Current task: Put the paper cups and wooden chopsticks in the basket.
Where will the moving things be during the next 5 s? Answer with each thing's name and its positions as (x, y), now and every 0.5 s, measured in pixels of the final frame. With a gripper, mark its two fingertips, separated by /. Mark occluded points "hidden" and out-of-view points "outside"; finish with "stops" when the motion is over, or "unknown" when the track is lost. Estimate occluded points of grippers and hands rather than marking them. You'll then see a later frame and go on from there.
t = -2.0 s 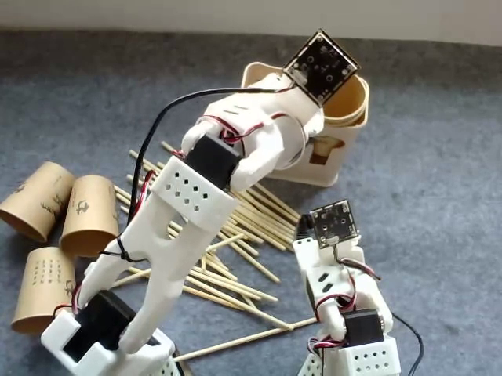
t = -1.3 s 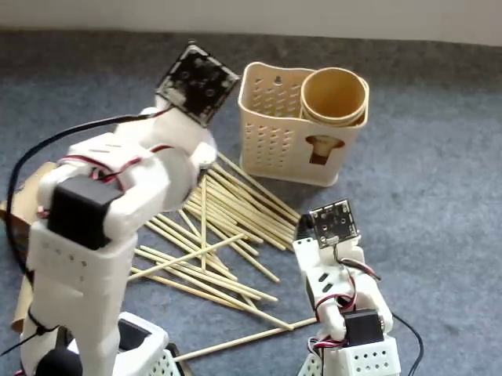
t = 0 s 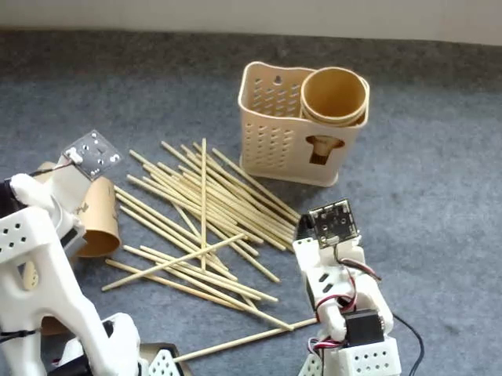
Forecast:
brown paper cup: (90, 217) (92, 215) (93, 210) (99, 196) (123, 200) (150, 209) (163, 215) (161, 210) (165, 200) (181, 161) (233, 126)
left gripper: (56, 226)/(81, 239) (64, 227)/(80, 238) (73, 224)/(81, 230) (80, 204)/(88, 209) (100, 202)/(109, 206) (125, 211)/(134, 215) (140, 220)/(148, 225) (136, 212)/(147, 218) (139, 199)/(149, 203) (151, 163)/(160, 167) (190, 131)/(201, 136)

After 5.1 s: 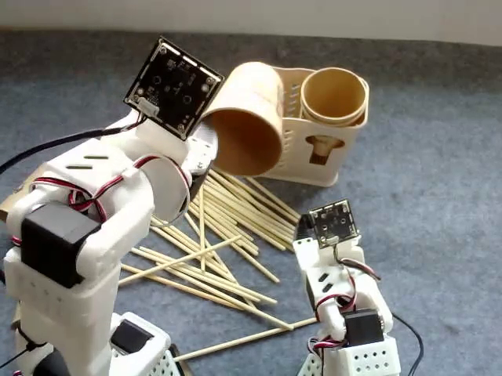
brown paper cup: (246, 119) (295, 103) (325, 93) (334, 89) (335, 93) (334, 99) (334, 101) stops
left gripper: (199, 125)/(210, 131) (251, 108)/(261, 113) (289, 98)/(300, 104) (298, 93)/(311, 99) (293, 92)/(318, 102) (284, 82)/(330, 90) (285, 87)/(333, 97) (295, 112)/(336, 128) (279, 119)/(320, 132) (193, 140)/(236, 144) (107, 161)/(152, 156)

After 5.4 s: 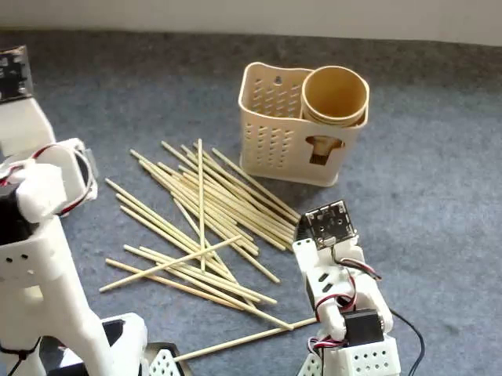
brown paper cup with deer print: hidden (38, 201) (38, 201) (38, 201) (38, 201) hidden hidden hidden (110, 194) (112, 192) (116, 191)
left gripper: (38, 179)/(85, 166) (16, 209)/(62, 193) (6, 238)/(45, 220) (16, 235)/(52, 224) (24, 226)/(45, 222) (36, 211)/(58, 208) (49, 196)/(71, 195) (67, 189)/(90, 193) (95, 194)/(117, 208) (105, 187)/(129, 206) (110, 185)/(135, 204)

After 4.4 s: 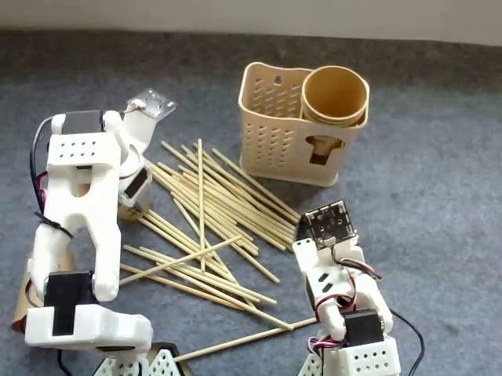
brown paper cup with deer print: (111, 192) (115, 191) (118, 192) (123, 148) (139, 102) (199, 74) (272, 75) (311, 84) (321, 90) (332, 96) (333, 101)
left gripper: (104, 188)/(128, 206) (110, 184)/(135, 204) (112, 186)/(137, 205) (120, 147)/(151, 165) (136, 107)/(175, 124) (197, 82)/(238, 106) (271, 85)/(305, 117) (305, 90)/(336, 125) (310, 90)/(341, 125) (315, 90)/(345, 125) (317, 96)/(345, 129)

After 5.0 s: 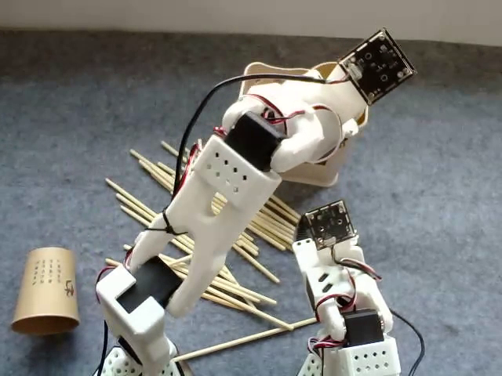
brown paper cup with text: (45, 291) (45, 291) (45, 291) (45, 291) (45, 291) (45, 291) (45, 291) (45, 291) (45, 291) (46, 283) (47, 272)
left gripper: (317, 96)/(345, 129) (307, 100)/(333, 132) (290, 95)/(318, 124) (190, 99)/(229, 114) (82, 137)/(131, 135) (53, 194)/(102, 182) (23, 251)/(73, 229) (17, 297)/(72, 276) (17, 315)/(84, 300) (24, 300)/(85, 280) (32, 279)/(82, 251)

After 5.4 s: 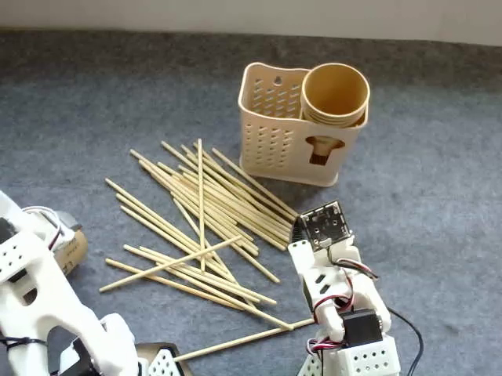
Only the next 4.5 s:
brown paper cup with text: (47, 263) hidden hidden hidden (141, 78) (255, 76) (301, 80) (329, 81) (335, 92) (334, 99)
left gripper: (39, 262)/(80, 228) (29, 250)/(70, 215) (17, 213)/(59, 186) (38, 137)/(87, 129) (140, 85)/(191, 99) (251, 88)/(296, 114) (293, 93)/(334, 125) (310, 94)/(354, 132) (305, 78)/(355, 120) (306, 81)/(347, 125)

